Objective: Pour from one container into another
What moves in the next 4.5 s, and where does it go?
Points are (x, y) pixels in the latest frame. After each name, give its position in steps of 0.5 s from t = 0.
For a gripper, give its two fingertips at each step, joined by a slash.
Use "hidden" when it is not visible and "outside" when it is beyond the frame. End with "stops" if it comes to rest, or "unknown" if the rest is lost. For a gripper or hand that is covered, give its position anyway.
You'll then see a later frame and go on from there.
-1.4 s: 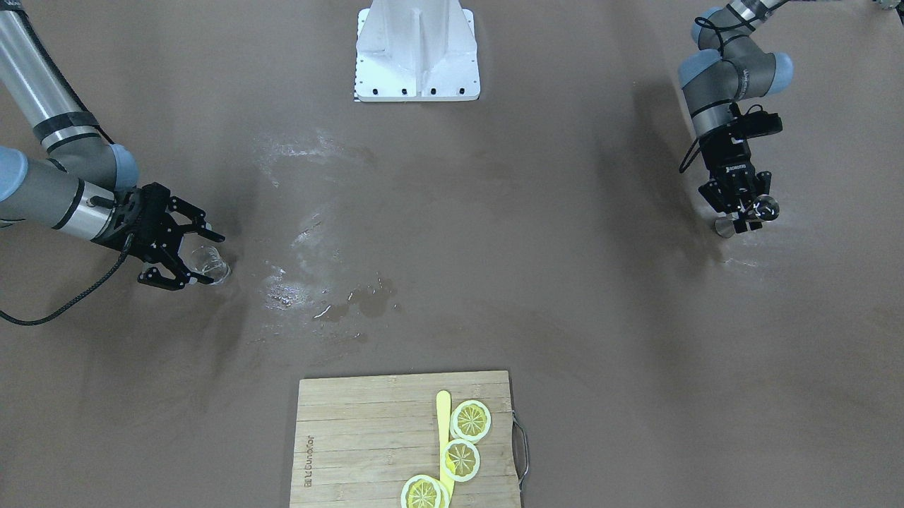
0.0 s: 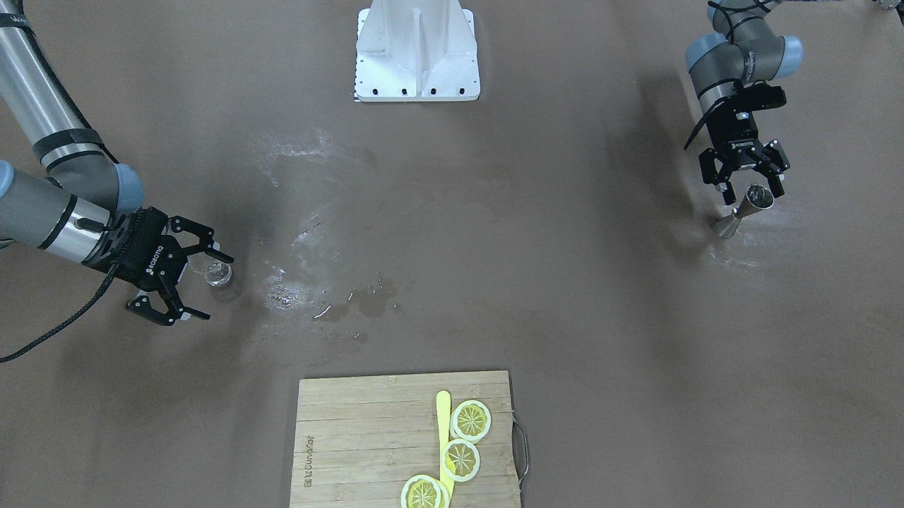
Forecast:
robot's left gripper: (780, 196)/(735, 203) (794, 183)/(748, 189) (800, 162)/(749, 171) (732, 170)/(684, 176) (689, 195)/(638, 202) (735, 255)/(686, 268) (883, 265)/(834, 287) outside outside outside
robot's right gripper: (229, 263)/(209, 314) (208, 291)/(174, 343) (84, 378)/(18, 420) outside outside outside outside outside stops

